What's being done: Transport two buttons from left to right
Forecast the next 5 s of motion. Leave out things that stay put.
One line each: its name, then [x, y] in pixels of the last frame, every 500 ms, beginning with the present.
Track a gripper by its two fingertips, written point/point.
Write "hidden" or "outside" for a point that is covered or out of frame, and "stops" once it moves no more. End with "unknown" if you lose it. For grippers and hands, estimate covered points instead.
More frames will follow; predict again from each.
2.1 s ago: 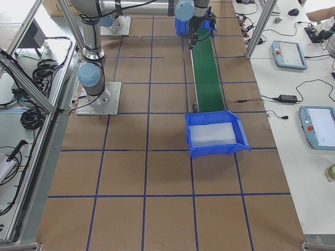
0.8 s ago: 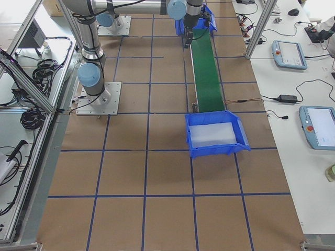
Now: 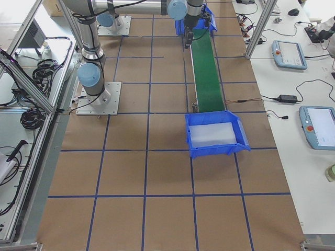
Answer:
robot's left gripper: outside outside outside [195, 1]/[190, 6] [197, 13]/[190, 16] [195, 19]/[188, 21] [192, 22]/[187, 24] [194, 18]/[190, 20] [198, 8]/[195, 10] [204, 14]/[204, 18] [206, 29]/[208, 33]

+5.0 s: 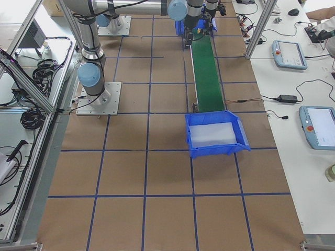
yellow push button: [203, 31] [201, 34] [200, 37] [200, 39] [200, 41] [201, 42] [201, 43] [201, 45] [202, 46] stops
robot's left gripper: [206, 29]/[208, 33] [203, 34]/[205, 38] [201, 30]/[204, 37] [202, 11]/[203, 19] [206, 3]/[201, 8] [209, 10]/[200, 13] [206, 19]/[197, 20] [202, 21]/[198, 22] [203, 11]/[201, 12] [202, 9]/[201, 12] [203, 21]/[204, 24]

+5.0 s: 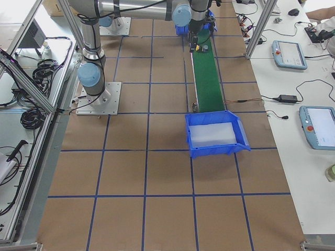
yellow push button: [202, 49] [202, 50] [202, 51] [202, 52] [202, 53] [203, 55] [203, 56] [203, 57] [203, 59] stops
robot's left gripper: [203, 21]/[204, 24] [203, 27]/[204, 30] [202, 16]/[203, 23] outside outside/[183, 1] stops
robot's right gripper: [190, 42]/[191, 52] [190, 42]/[191, 52] [190, 42]/[191, 52] [190, 42]/[191, 52] [190, 42]/[192, 52] [192, 45]/[193, 55] [192, 46]/[192, 56] [191, 46]/[192, 56] [192, 46]/[193, 56] [197, 50]/[198, 60] [206, 57]/[207, 67]

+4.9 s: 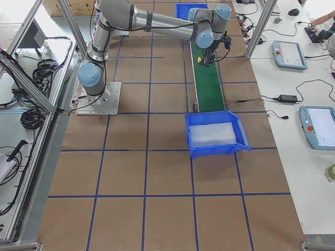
yellow push button: [204, 61] [204, 62] [204, 63] [205, 64] [206, 65] [208, 66] [210, 67] [214, 74] [218, 94] [223, 114] [223, 125]
robot's right gripper: [205, 56]/[207, 66] [204, 59]/[206, 69] [205, 60]/[206, 69] [205, 60]/[206, 69] [206, 62]/[207, 70] [208, 64]/[209, 68] [210, 61]/[211, 65] [220, 72]/[221, 77] [228, 90]/[230, 95] [228, 110]/[231, 116] [227, 124]/[230, 130]

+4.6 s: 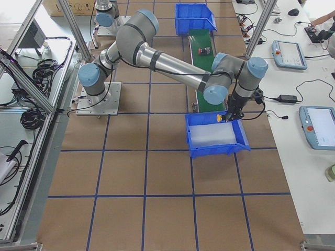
yellow push button: [224, 118] [223, 126] [221, 132] stops
red push button: [204, 51] [204, 52] [205, 53] [205, 54] [205, 55] hidden [206, 59] [206, 59] [206, 60] stops
robot's right gripper: [229, 114]/[231, 120] [227, 125]/[229, 131] [225, 128]/[227, 135] [225, 117]/[230, 132] [229, 95]/[236, 108] [228, 80]/[235, 92] [226, 68]/[232, 79] [223, 59]/[229, 69] [219, 56]/[224, 66] [215, 55]/[218, 64] [214, 55]/[218, 64]

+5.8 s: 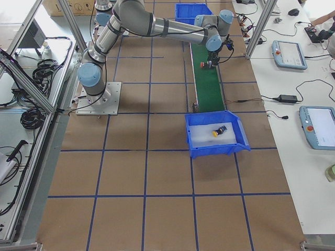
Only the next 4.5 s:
red push button: [207, 65] [208, 66] [214, 79] [222, 99] [226, 119] [228, 131] [229, 134] stops
robot's right gripper: [209, 60]/[212, 68] [211, 64]/[212, 68] [218, 70]/[219, 73] [228, 94]/[230, 98] [230, 118]/[232, 123] [234, 127]/[236, 131] [232, 129]/[235, 134] [231, 119]/[239, 132] [222, 87]/[230, 99] [208, 56]/[214, 67]

